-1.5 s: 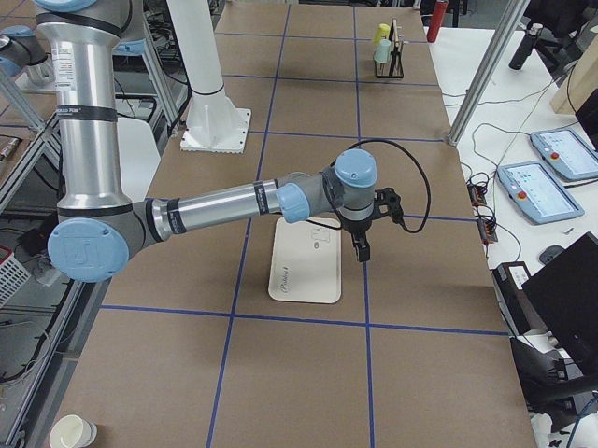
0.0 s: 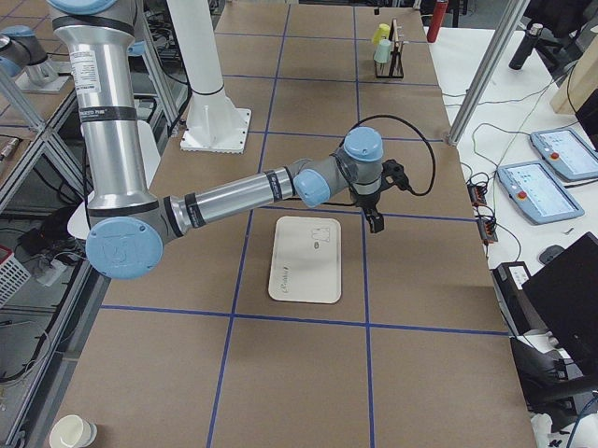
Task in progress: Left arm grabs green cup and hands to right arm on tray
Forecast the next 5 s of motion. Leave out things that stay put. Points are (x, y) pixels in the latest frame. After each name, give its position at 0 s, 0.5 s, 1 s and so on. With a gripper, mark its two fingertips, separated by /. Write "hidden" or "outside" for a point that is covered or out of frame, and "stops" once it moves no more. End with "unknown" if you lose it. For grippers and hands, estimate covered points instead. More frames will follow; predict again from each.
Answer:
light green cup: (382, 51) (382, 51) (382, 51) (382, 51) (382, 51) (382, 51) (382, 51) (383, 50) (384, 48) (384, 39) (383, 28)
robot's left gripper: (380, 9)/(376, 15) (382, 24)/(379, 32) (380, 34)/(379, 44) (382, 38)/(381, 48) (383, 40)/(382, 50) (382, 43)/(381, 54) (382, 43)/(380, 54) (383, 43)/(381, 53) (384, 42)/(383, 50) (387, 35)/(385, 42) (382, 18)/(381, 24)

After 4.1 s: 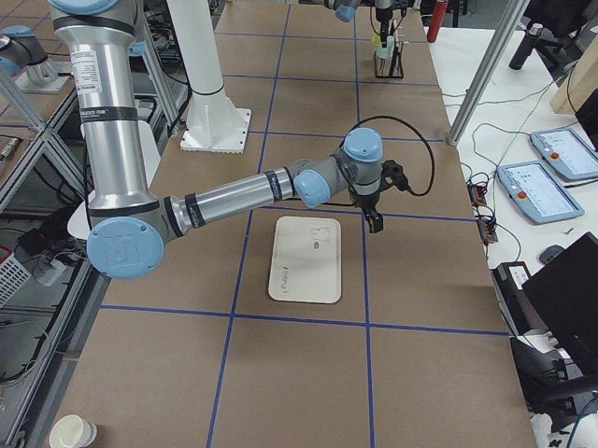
light green cup: (384, 48) (383, 35) (382, 26) (380, 20) (374, 19) (358, 30) (345, 36) (337, 33) (329, 21) (326, 20) (324, 22)
robot's left gripper: (385, 40)/(384, 48) (386, 32)/(385, 39) (381, 15)/(379, 21) (379, 12)/(379, 16) (373, 12)/(375, 13) (356, 28)/(359, 26) (343, 34)/(348, 29) (332, 30)/(337, 21) (326, 22)/(332, 9) (321, 20)/(328, 5) (318, 23)/(326, 9)
robot's right gripper: (358, 207)/(373, 230) (358, 207)/(373, 230) (358, 206)/(372, 230) (366, 188)/(373, 213) (372, 146)/(371, 173) (372, 104)/(368, 132) (361, 76)/(358, 104) (343, 51)/(342, 79) (329, 34)/(329, 62) (325, 10)/(324, 39) (321, 6)/(320, 34)

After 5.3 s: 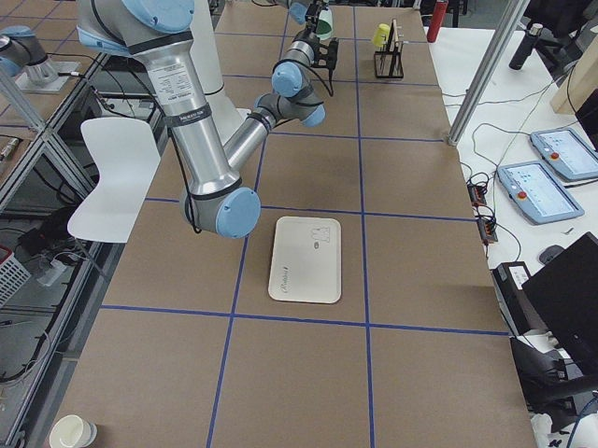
robot's right gripper: (319, 8)/(318, 37) (317, 7)/(315, 35) (320, 5)/(317, 33) (322, 5)/(320, 32) (323, 3)/(321, 31) (323, 0)/(321, 28) outside/(321, 25) (326, 3)/(323, 24) (326, 5)/(324, 25) (326, 8)/(324, 21) (325, 12)/(324, 17)

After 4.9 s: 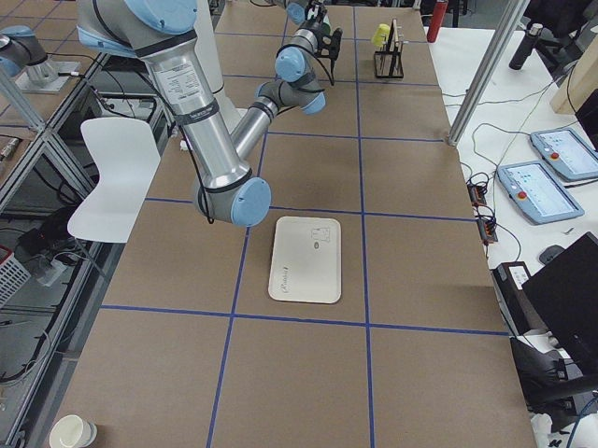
light green cup: (321, 23) (327, 35) (334, 47) (341, 66) (350, 99) (345, 122) (337, 143) (331, 165) (328, 189) (325, 213) (326, 228)
robot's left gripper: (313, 26)/(320, 11) (313, 29)/(322, 8) (314, 30)/(323, 9) (318, 36)/(327, 18) (328, 51)/(335, 39) (344, 55)/(348, 52) (348, 46)/(348, 49) (353, 29)/(348, 36) (353, 13)/(345, 22) (355, 3)/(346, 12) (354, 2)/(346, 11)
robot's right gripper: (325, 10)/(324, 18) (324, 14)/(323, 16) (329, 26)/(329, 27) (346, 58)/(346, 59) (355, 94)/(354, 95) (357, 117)/(357, 118) (346, 140)/(345, 141) (331, 158)/(331, 159) (326, 178)/(326, 179) (327, 205)/(327, 206) (329, 230)/(329, 231)

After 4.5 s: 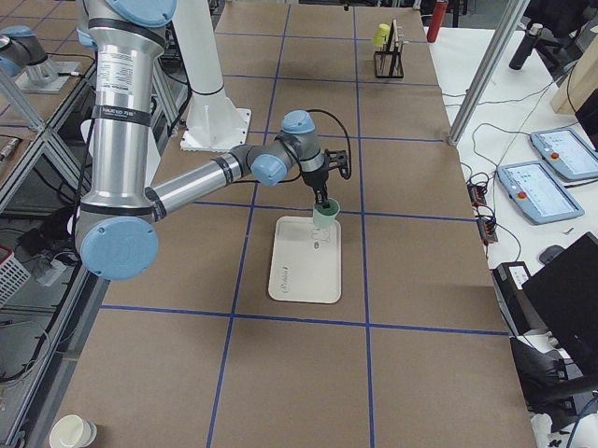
light green cup: (325, 214) (326, 228) (327, 243) (327, 252) (327, 252) (327, 252) hidden hidden hidden hidden hidden
robot's left gripper: (355, 3)/(346, 12) (354, 2)/(346, 11) (353, 3)/(345, 12) (353, 3)/(345, 12) (352, 2)/(344, 11) outside/(337, 7) outside/(326, 0) outside stops
robot's right gripper: (327, 205)/(327, 206) (329, 230)/(329, 231) (326, 238)/(326, 242) (322, 227)/(323, 249) (323, 225)/(326, 248) (333, 227)/(340, 252) (339, 244)/(347, 273) (328, 277)/(335, 309) (312, 293)/(315, 326) (314, 290)/(316, 323) (315, 286)/(318, 319)

